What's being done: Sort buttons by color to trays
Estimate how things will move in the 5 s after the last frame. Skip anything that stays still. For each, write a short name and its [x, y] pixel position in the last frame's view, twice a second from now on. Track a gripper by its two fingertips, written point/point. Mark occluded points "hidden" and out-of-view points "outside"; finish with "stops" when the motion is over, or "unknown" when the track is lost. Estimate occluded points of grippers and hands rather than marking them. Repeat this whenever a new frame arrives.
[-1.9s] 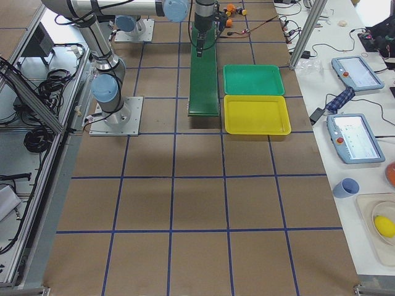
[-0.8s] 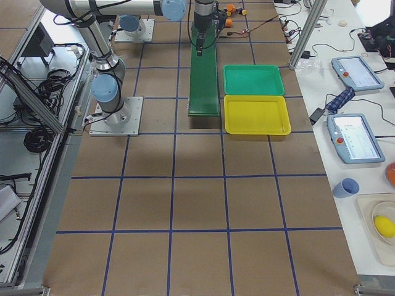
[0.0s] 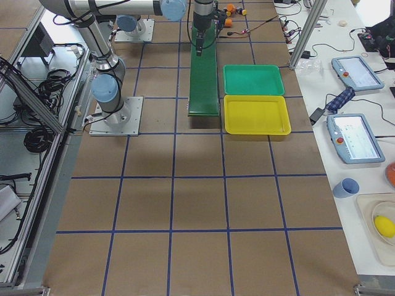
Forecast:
plain orange cylinder: [228, 23] [228, 23] [228, 23] [228, 23] [228, 23] [228, 23] [227, 21] [225, 20] [220, 21] [214, 22] [209, 28]
robot's left gripper: outside outside outside outside [233, 7]/[234, 13] [231, 18]/[231, 24] [226, 25]/[226, 29] [229, 18]/[229, 22] [224, 14]/[221, 17] [214, 22]/[208, 23] [210, 29]/[204, 29]

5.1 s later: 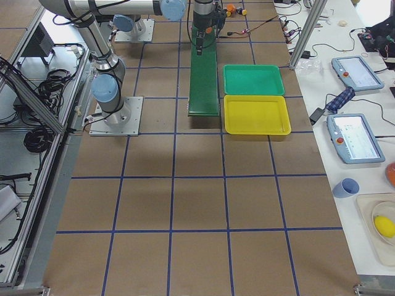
plain orange cylinder: [208, 30] [206, 33] [205, 36] [204, 38] [204, 40] [204, 42] [204, 43] [204, 45] [204, 47] [204, 49] [204, 52]
orange cylinder with white print: [231, 8] [231, 8] [231, 8] [231, 8] [231, 8] [231, 8] [231, 8] [230, 7] [228, 4] [224, 4] [220, 7]
robot's left gripper: [209, 31]/[203, 31] [211, 31]/[202, 32] [217, 17]/[207, 20] outside/[221, 5] outside/[234, 5] [232, 3]/[239, 9] [229, 5]/[236, 11] [229, 9]/[234, 13] [227, 6]/[231, 9] [214, 6]/[220, 9] [204, 18]/[210, 22]

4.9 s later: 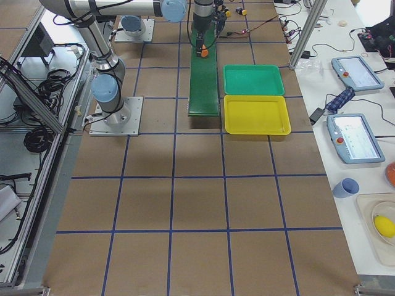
plain orange cylinder: [204, 51] [204, 53] [204, 54] [205, 56] [205, 58] [204, 60] [204, 62] [203, 64] [203, 66] [203, 68] [203, 70]
orange cylinder with white print: [220, 7] hidden hidden hidden hidden hidden [205, 34] [205, 35] [205, 37] [205, 38] [205, 40]
robot's left gripper: [206, 15]/[212, 19] [202, 21]/[208, 25] [203, 22]/[210, 27] [205, 13]/[215, 20] outside/[215, 6] [213, 5]/[217, 11] [213, 11]/[216, 16] [213, 13]/[214, 15] [214, 11]/[215, 13] [213, 15]/[214, 17] [209, 25]/[210, 27]

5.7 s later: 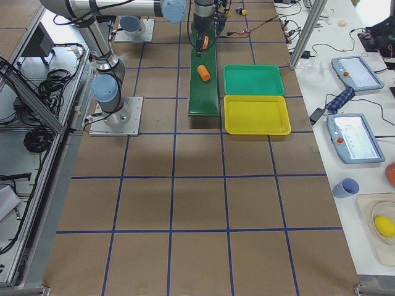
plain orange cylinder: [204, 73] [204, 75] [204, 77] [204, 80] [204, 82] [204, 85] [204, 87] [204, 89] [204, 91] [205, 93] [205, 96]
orange cylinder with white print: [205, 43] [205, 45] [204, 47] [204, 49] [204, 51] [204, 53] [204, 55] [204, 57] [204, 58] [204, 60] [204, 62]
green push button: hidden hidden hidden [207, 34] [207, 36] [207, 38] [206, 39] [206, 41] [206, 43] [206, 44] [206, 46]
robot's left gripper: [207, 23]/[207, 28] [215, 5]/[218, 12] outside/[220, 3] outside/[222, 1] outside/[221, 0] outside/[221, 1] outside/[220, 3] [212, 4]/[219, 9] [214, 7]/[218, 10] [214, 3]/[217, 6] [209, 12]/[209, 14]

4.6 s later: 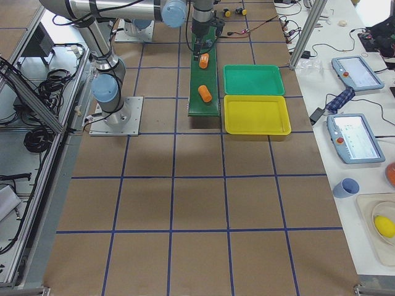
plain orange cylinder: [205, 94] [205, 96] [206, 98] [206, 100] [206, 102] [206, 105] [207, 107] [208, 112] [212, 126] [214, 136] [213, 137]
orange cylinder with white print: [204, 60] [204, 62] [204, 64] [204, 66] [204, 68] [204, 70] [204, 72] [204, 74] [204, 76] [204, 78] [204, 81]
green push button: [206, 44] [206, 46] [206, 48] [206, 50] [206, 51] [206, 53] [206, 55] [206, 57] [206, 59] [206, 61] [206, 63]
robot's left gripper: [214, 3]/[216, 6] [207, 15]/[207, 18] [203, 23]/[201, 26] [205, 24]/[203, 29] [212, 12]/[209, 19] outside/[218, 5] outside/[222, 4] [228, 7]/[221, 11] [229, 11]/[223, 15] [227, 12]/[224, 14] [221, 8]/[220, 11]

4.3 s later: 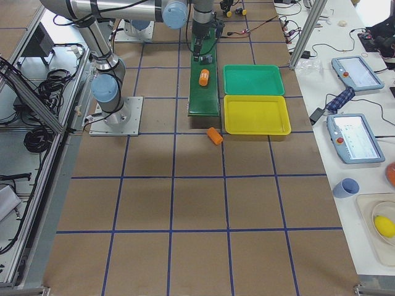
orange cylinder with white print: [204, 77] [204, 80] [204, 82] [204, 84] [204, 86] [204, 89] [204, 92] [204, 94] [204, 97] [204, 99] [204, 102]
green push button: [206, 60] [206, 62] [206, 64] [206, 66] [206, 68] [206, 71] [206, 73] [206, 75] [216, 69] [227, 64] [235, 71]
green push button: hidden hidden [203, 39] hidden hidden hidden hidden hidden hidden [204, 52] [204, 54]
robot's left gripper: [228, 13]/[224, 15] [223, 8]/[221, 10] [212, 13]/[213, 15] [203, 23]/[205, 27] [202, 25]/[204, 30] [214, 9]/[217, 16] outside/[230, 5] [239, 2]/[234, 7] [241, 8]/[236, 12] [240, 11]/[237, 14] [233, 9]/[232, 10]
robot's right gripper: [199, 50]/[196, 61] [201, 53]/[198, 64] [208, 55]/[206, 67] [210, 58]/[208, 69] [211, 60]/[210, 71] [208, 63]/[208, 74] [206, 66]/[205, 77] [206, 72]/[206, 77] [210, 69]/[210, 73] [226, 63]/[226, 67] [242, 68]/[242, 72]

